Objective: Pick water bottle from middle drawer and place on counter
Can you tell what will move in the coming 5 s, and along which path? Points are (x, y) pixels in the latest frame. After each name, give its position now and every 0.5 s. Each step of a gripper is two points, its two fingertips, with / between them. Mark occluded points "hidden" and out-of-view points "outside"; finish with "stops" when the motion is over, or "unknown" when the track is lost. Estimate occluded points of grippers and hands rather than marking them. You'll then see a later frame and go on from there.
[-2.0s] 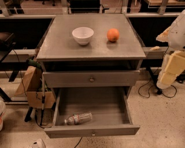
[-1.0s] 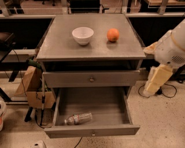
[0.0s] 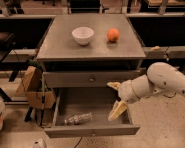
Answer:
robot gripper with yellow fingers: (108, 84)/(110, 119) (104, 85)/(106, 120) (96, 88)/(98, 121) (90, 89)/(89, 119) (84, 91)/(80, 119) (83, 92)/(76, 118) (84, 94)/(76, 118) (83, 96)/(77, 120) (82, 99)/(78, 123) (80, 102)/(78, 124) (77, 106)/(76, 123)

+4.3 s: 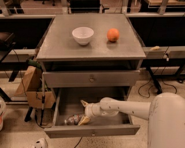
clear plastic water bottle: (79, 119) (78, 118) (76, 117) (75, 116) (76, 116) (82, 115) (92, 112) (103, 93) (104, 69) (99, 53) (98, 47)
robot gripper with yellow fingers: (81, 101)/(79, 125) (78, 105)/(77, 123) (75, 108)/(74, 122) (73, 110)/(73, 120) (74, 110)/(73, 120) (79, 109)/(79, 119) (90, 106)/(89, 117) (100, 85)/(99, 98) (100, 61)/(99, 74) (96, 44)/(94, 57) (96, 40)/(93, 51)

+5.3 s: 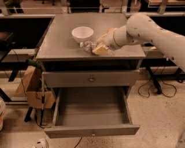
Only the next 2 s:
clear plastic water bottle: (98, 48) (100, 48) (101, 48) (102, 48) (103, 48)
robot gripper with yellow fingers: (97, 41)/(93, 52) (98, 41)/(94, 52) (101, 40)/(96, 54) (106, 36)/(97, 58) (110, 33)/(98, 61)

